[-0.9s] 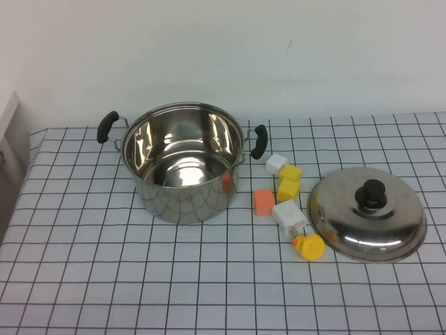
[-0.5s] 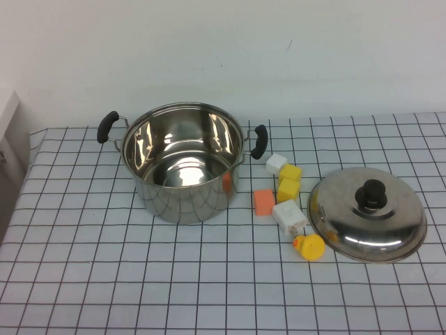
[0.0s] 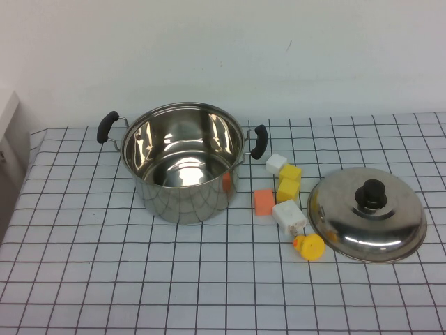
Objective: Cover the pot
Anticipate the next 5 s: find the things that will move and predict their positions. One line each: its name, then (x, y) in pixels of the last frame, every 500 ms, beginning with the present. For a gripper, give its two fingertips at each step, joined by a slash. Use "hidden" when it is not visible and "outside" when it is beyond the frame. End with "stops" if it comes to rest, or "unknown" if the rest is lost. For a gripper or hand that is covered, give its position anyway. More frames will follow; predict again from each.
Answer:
steel lid with black knob: (367, 214) (367, 214) (367, 214) (367, 214) (367, 214) (367, 214) (367, 214) (368, 213) (372, 212) (319, 160) (252, 96)
robot's right gripper: outside outside outside outside (377, 155)/(413, 153) (356, 168)/(388, 165) (374, 166)/(407, 165) (363, 187)/(394, 185) (366, 186)/(386, 186) (380, 84)/(405, 77) (234, 57)/(255, 48)

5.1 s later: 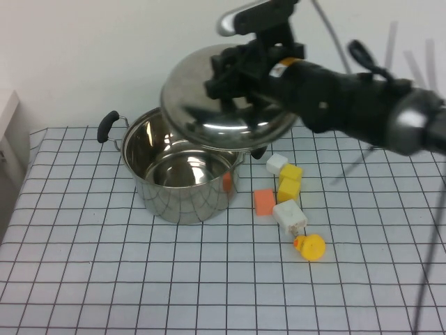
steel lid with black knob: (230, 97) (180, 126) (183, 137) (182, 140) stops
robot's right gripper: (212, 61)/(232, 52) (163, 100)/(179, 92) (164, 106)/(180, 97) (165, 114)/(182, 105) (165, 113)/(182, 105) (159, 113)/(179, 99) outside (257, 3)/(257, 3) (409, 156)/(409, 156) outside outside

